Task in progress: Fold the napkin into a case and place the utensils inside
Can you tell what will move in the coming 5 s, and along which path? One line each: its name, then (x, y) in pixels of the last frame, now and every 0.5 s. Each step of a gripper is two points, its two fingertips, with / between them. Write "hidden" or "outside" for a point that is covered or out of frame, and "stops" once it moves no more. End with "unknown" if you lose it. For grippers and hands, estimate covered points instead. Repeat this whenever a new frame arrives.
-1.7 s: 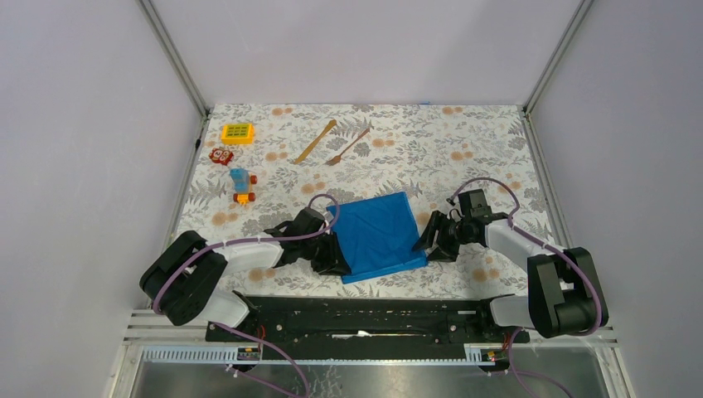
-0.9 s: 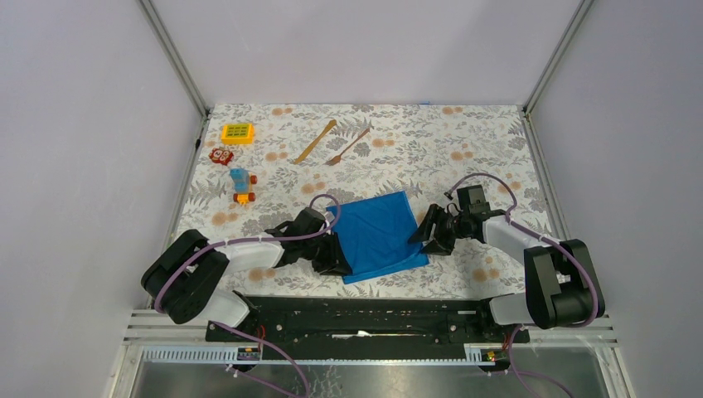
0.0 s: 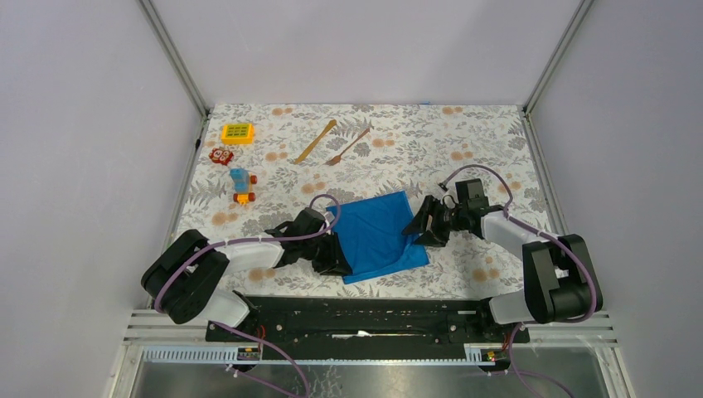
robot's left gripper: (347, 274)/(352, 272) (348, 274)/(352, 272) (348, 274)/(353, 272) (348, 274)/(353, 272) (348, 274)/(353, 272) (348, 274)/(353, 272) (347, 274)/(352, 272) (337, 275)/(348, 271) (337, 281)/(341, 280) stops
robot's right gripper: (402, 233)/(414, 242) (400, 234)/(411, 242) (395, 230)/(407, 239) (394, 226)/(404, 236) (405, 237)/(413, 243) (412, 246)/(417, 249) (415, 247)/(419, 249) (413, 244)/(413, 244) (378, 237)/(378, 237) (340, 222)/(340, 222) (329, 211)/(329, 211)

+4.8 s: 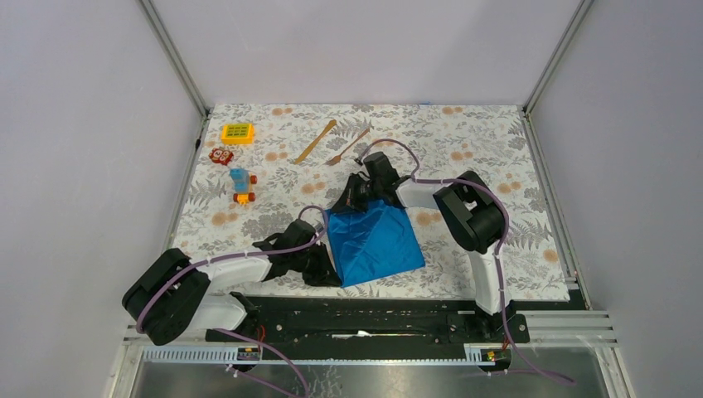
robot's left gripper: (339, 284)/(341, 283) (339, 284)/(341, 283) (326, 284)/(335, 281) (351, 258)/(354, 256) (346, 281)/(348, 280) (344, 279)/(349, 277) (346, 250)/(352, 247) (333, 235)/(340, 231) (312, 232)/(323, 224) (301, 236)/(317, 223) (300, 237)/(317, 224)
robot's right gripper: (331, 212)/(331, 212) (328, 211)/(328, 211) (324, 206)/(333, 210) (362, 184)/(371, 189) (381, 192)/(387, 196) (392, 183)/(403, 189) (397, 237)/(408, 242) (410, 233)/(418, 237) (370, 233)/(391, 223) (350, 271)/(365, 260) (354, 275)/(363, 268)

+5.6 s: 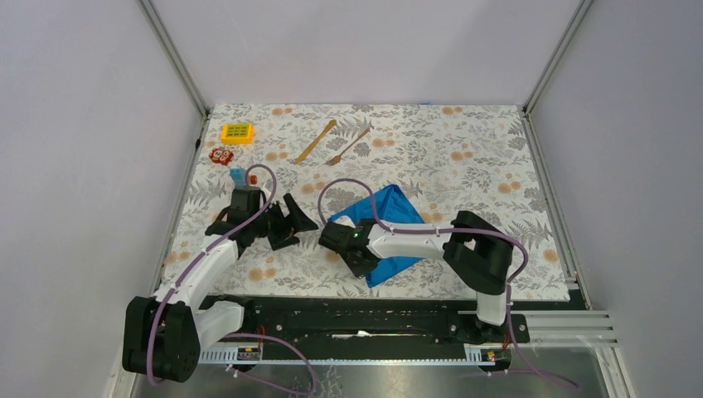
blue cloth napkin: (384, 236) (384, 233) (383, 231) (383, 231) (372, 232) (350, 236) (329, 239) (330, 243) (332, 245) stops
robot's left gripper: (299, 239)/(317, 226) (316, 251)/(330, 233) (332, 242)/(340, 227) (339, 227)/(342, 222) (313, 204)/(313, 204) (288, 176)/(288, 176) (362, 215)/(362, 215) (361, 204)/(383, 201) (367, 275)/(383, 278) (364, 277)/(374, 279) (366, 281)/(367, 281)
robot's right gripper: (365, 273)/(366, 272) (364, 269)/(364, 269) (362, 261)/(362, 261) (363, 260)/(363, 260) (327, 255)/(327, 255) (279, 236)/(279, 236) (361, 261)/(361, 261) (374, 266)/(382, 270) (380, 266)/(387, 269) (375, 276)/(378, 277) (374, 277)/(374, 277)

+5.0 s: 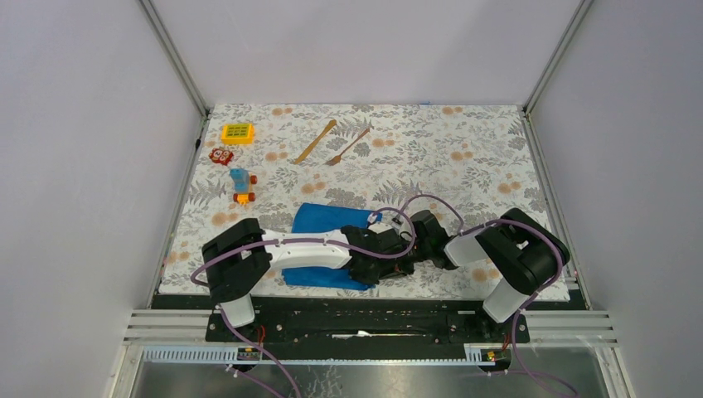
blue cloth napkin: (334, 247) (335, 247) (335, 247) (336, 247) (361, 240) (362, 239) (362, 238) (362, 237) (370, 239) stops
robot's left gripper: (367, 281)/(367, 281) (372, 279)/(374, 280) (369, 260)/(382, 263) (320, 234)/(334, 232) (317, 214)/(330, 209) (325, 209)/(333, 204) (321, 210)/(328, 205) (320, 207)/(329, 201) (314, 200)/(326, 193) (302, 204)/(317, 197) (287, 214)/(301, 204)
robot's right gripper: (374, 277)/(374, 277) (374, 277)/(374, 277) (375, 278)/(384, 280) (374, 277)/(375, 278) (408, 254)/(413, 254) (382, 195)/(396, 195) (377, 191)/(385, 193) (395, 236)/(400, 236) (418, 253)/(421, 253) (356, 255)/(379, 243) (341, 285)/(357, 274)

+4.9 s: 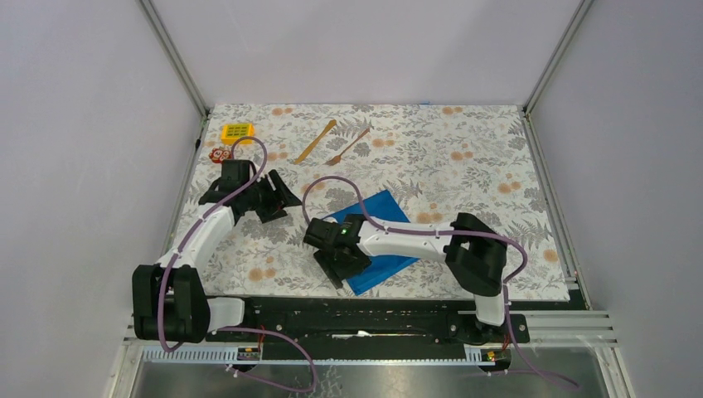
blue cloth napkin: (372, 240) (372, 240) (372, 240) (373, 239) (376, 236) (378, 234) (380, 232) (382, 233) stops
robot's left gripper: (287, 213)/(301, 203) (286, 214)/(300, 203) (285, 214)/(299, 204) (292, 223)/(304, 211) (317, 240)/(328, 223) (327, 231)/(334, 216) (328, 217)/(330, 215) (338, 204)/(339, 203) (345, 207)/(346, 207) (352, 202)/(354, 201) (355, 200)/(357, 198)
robot's right gripper: (341, 285)/(358, 273) (344, 289)/(359, 277) (352, 285)/(360, 279) (359, 278)/(359, 278) (360, 259)/(360, 259) (364, 253)/(364, 253) (365, 262)/(365, 262) (364, 270)/(364, 270) (374, 271)/(374, 271) (383, 269)/(383, 269) (389, 265)/(389, 265)

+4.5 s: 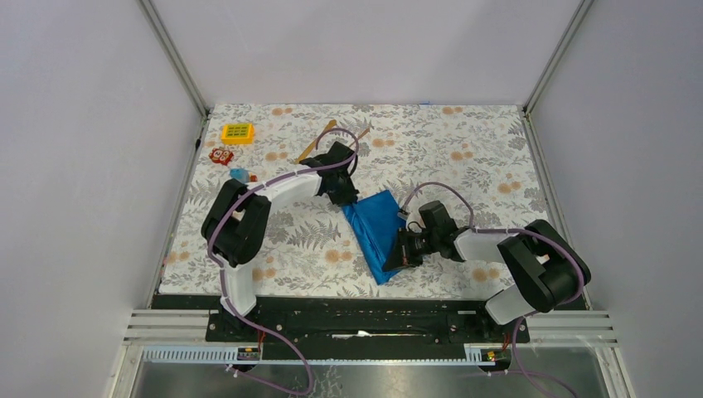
robot's left gripper: (352, 202)/(354, 201) (355, 199)/(358, 198) (356, 198)/(373, 190) (351, 194)/(360, 190) (351, 203)/(358, 200) (355, 207)/(360, 205) (360, 207)/(363, 206) (362, 208)/(364, 207) (361, 201)/(368, 199) (371, 199)/(380, 195) (369, 195)/(376, 193)
robot's right gripper: (383, 269)/(383, 269) (389, 265)/(389, 265) (394, 264)/(394, 264) (394, 258)/(398, 258) (379, 220)/(393, 220) (367, 207)/(383, 204) (369, 204)/(379, 202) (370, 199)/(370, 199) (369, 198)/(383, 197) (389, 211)/(396, 212) (387, 209)/(393, 210)

